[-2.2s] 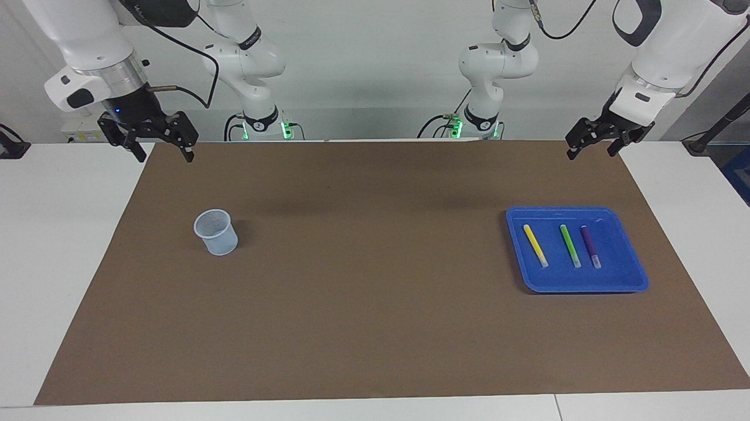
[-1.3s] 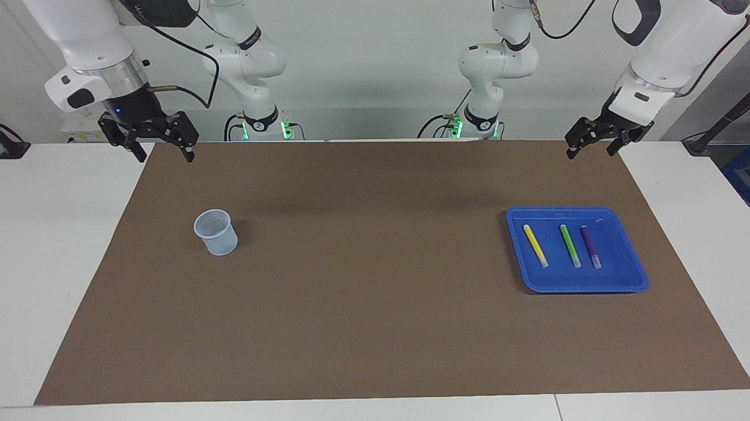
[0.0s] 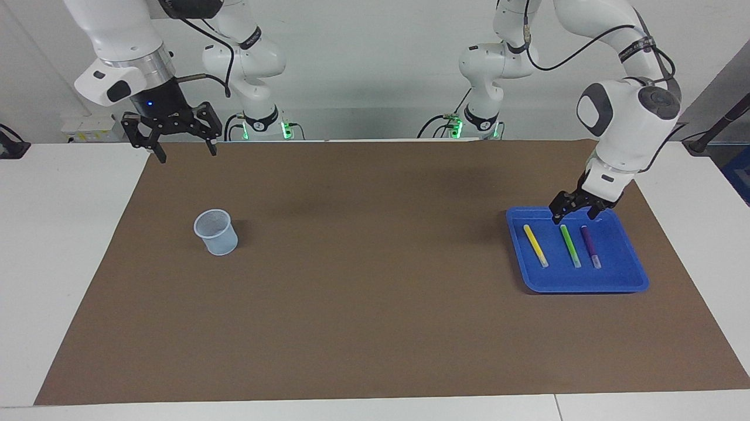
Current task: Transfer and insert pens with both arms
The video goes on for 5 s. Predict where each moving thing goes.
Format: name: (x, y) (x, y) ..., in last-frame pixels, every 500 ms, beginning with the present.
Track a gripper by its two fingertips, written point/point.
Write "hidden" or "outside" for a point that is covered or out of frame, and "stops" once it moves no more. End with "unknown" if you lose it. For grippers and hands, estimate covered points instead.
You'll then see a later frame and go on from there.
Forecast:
yellow pen: (536, 246) (536, 246) (536, 246) (536, 246) (537, 246) (538, 243) (497, 217) (455, 190) (443, 183) (438, 180) (432, 178)
robot's left gripper: (557, 224)/(589, 219) (543, 241)/(571, 233) (530, 256)/(557, 249) (531, 256)/(553, 250) (539, 255)/(544, 254) (547, 246)/(551, 243) (519, 217)/(522, 213) (460, 197)/(462, 193) (445, 182)/(447, 177) (439, 188)/(439, 183) (439, 188)/(439, 183)
robot's right gripper: (165, 160)/(212, 154) (184, 164)/(231, 155) (233, 164)/(275, 153) (269, 159)/(308, 146) (300, 158)/(335, 146) (341, 158)/(374, 143) (357, 162)/(386, 147) (386, 176)/(413, 160) (396, 185)/(421, 168) (410, 180)/(434, 163) (422, 176)/(431, 170)

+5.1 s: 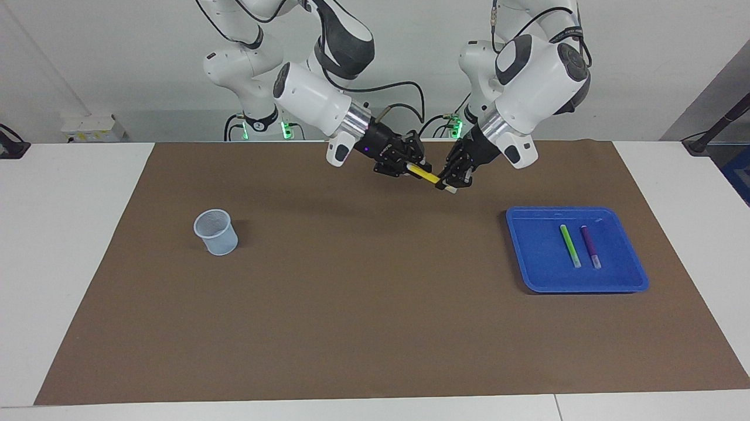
yellow pen: (431, 178) (431, 178) (425, 177) (389, 186) (348, 192) (264, 197) (210, 201) (203, 203) (208, 212) (213, 221) (215, 226)
robot's left gripper: (439, 187)/(439, 182) (439, 187)/(439, 183) (437, 189)/(437, 178) (446, 194)/(445, 167) (475, 202)/(472, 175) (505, 201)/(512, 179) (537, 195)/(562, 185) (558, 209)/(589, 209) (557, 235)/(589, 235) (565, 243)/(596, 243) (560, 247)/(591, 245)
robot's right gripper: (422, 176)/(431, 170) (424, 176)/(429, 172) (421, 175)/(426, 171) (378, 184)/(384, 180) (313, 193)/(320, 190) (244, 196)/(252, 195) (199, 195)/(207, 194) (201, 199)/(208, 199) (204, 206)/(211, 205) (205, 214)/(212, 214) (200, 217)/(219, 216)

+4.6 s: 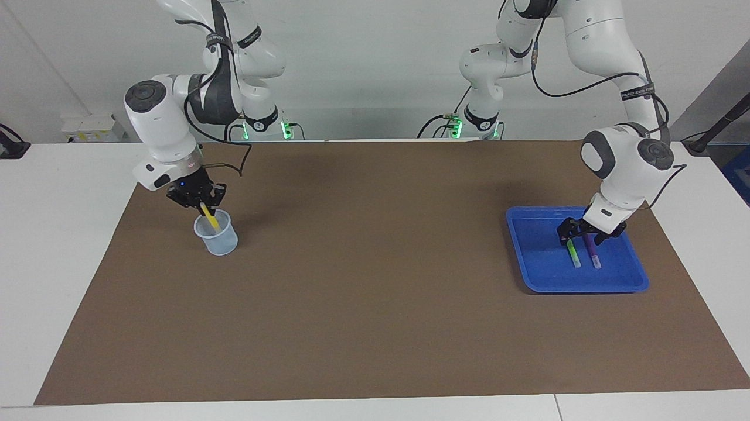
green pen: (571, 246) (571, 246) (571, 246) (571, 246) (569, 244) (559, 223) (519, 194) (475, 172) (436, 166) (419, 164) (416, 164)
robot's left gripper: (564, 244)/(595, 244) (559, 247)/(589, 246) (557, 248)/(582, 246) (559, 249)/(578, 248) (565, 248)/(571, 247) (560, 230)/(565, 229) (524, 196)/(527, 193) (466, 173)/(469, 170) (437, 172)/(438, 168) (416, 170)/(417, 165) (416, 169)/(417, 164)
robot's right gripper: (205, 216)/(213, 216) (200, 216)/(219, 215) (195, 201)/(214, 200) (211, 193)/(230, 191) (248, 189)/(269, 182) (286, 183)/(308, 171) (327, 176)/(348, 160) (362, 167)/(383, 149) (385, 163)/(405, 145) (398, 164)/(419, 146) (406, 163)/(413, 157)

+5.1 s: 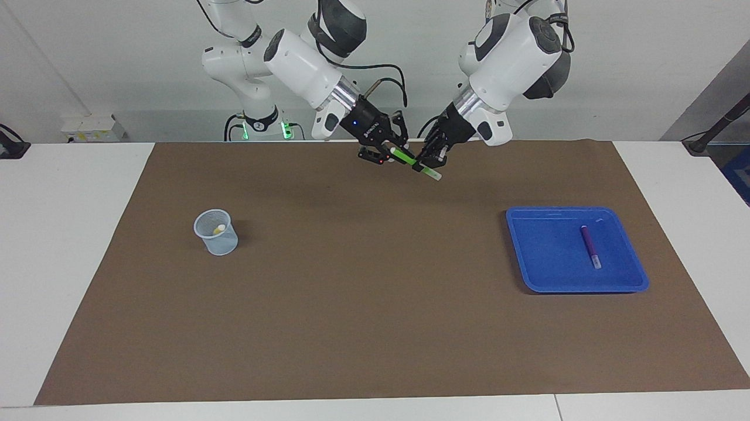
green pen: (416, 164) (415, 164) (411, 165) (404, 169) (336, 187) (273, 199) (226, 202) (206, 204) (207, 208) (210, 215) (211, 224)
robot's left gripper: (416, 169)/(417, 165) (416, 169)/(417, 165) (414, 172)/(416, 157) (436, 183)/(436, 156) (507, 201)/(494, 173) (549, 204)/(544, 180) (569, 200)/(585, 185) (592, 222)/(622, 217) (582, 248)/(615, 246) (584, 253)/(613, 251) (588, 255)/(605, 254)
robot's right gripper: (406, 163)/(413, 157) (406, 163)/(413, 157) (401, 165)/(407, 159) (397, 167)/(404, 162) (334, 192)/(341, 188) (262, 195)/(271, 193) (214, 198)/(224, 196) (195, 198)/(204, 197) (198, 202)/(207, 200) (202, 209)/(211, 208) (203, 221)/(211, 220)

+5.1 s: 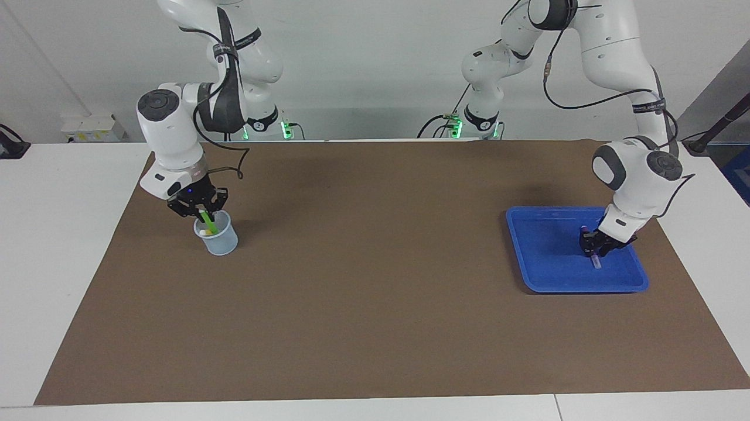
purple pen: (591, 247) (585, 237) (562, 206) (528, 180) (459, 145) (435, 149) (411, 161) (402, 160) stops
robot's left gripper: (590, 255)/(602, 255) (592, 251)/(597, 251) (566, 214)/(570, 212) (518, 174)/(521, 171) (458, 153)/(460, 149) (434, 169)/(434, 165) (415, 169)/(414, 164) (411, 169)/(410, 164) stops
robot's right gripper: (203, 221)/(211, 220) (185, 218)/(218, 214) (176, 206)/(215, 202) (201, 199)/(238, 192) (252, 195)/(284, 181) (302, 188)/(330, 167) (350, 179)/(376, 154) (364, 175)/(389, 151) (384, 169)/(407, 147) (389, 169)/(402, 157) (393, 166)/(399, 160)

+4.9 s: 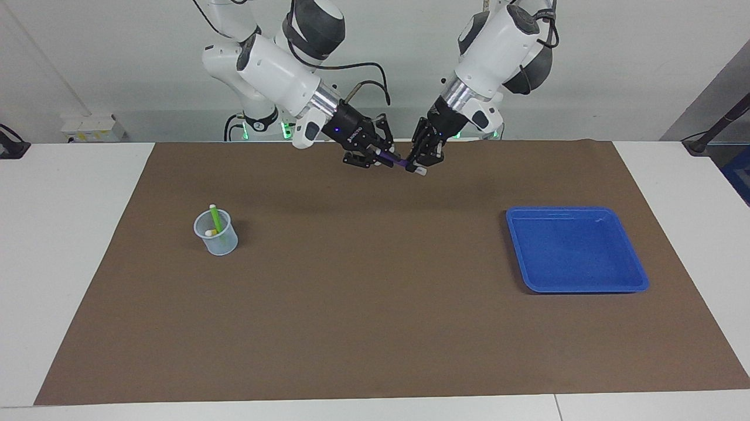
purple pen: (401, 161) (395, 164) (370, 174) (307, 192) (231, 204) (209, 209) (209, 214) (210, 222) (211, 232) (214, 237) (214, 237)
robot's left gripper: (409, 170)/(408, 166) (410, 172)/(408, 162) (436, 179)/(432, 155) (496, 176)/(500, 154) (546, 170)/(566, 155) (556, 165)/(581, 154) (567, 174)/(597, 166) (577, 184)/(612, 178) (571, 175)/(607, 171) stops
robot's right gripper: (393, 166)/(399, 160) (388, 167)/(394, 162) (346, 186)/(353, 182) (275, 202)/(283, 199) (213, 207)/(221, 205) (201, 208)/(209, 207) (199, 212)/(207, 210) (200, 219)/(208, 218) (184, 219)/(216, 214) (172, 211)/(212, 206) (160, 201)/(203, 196)

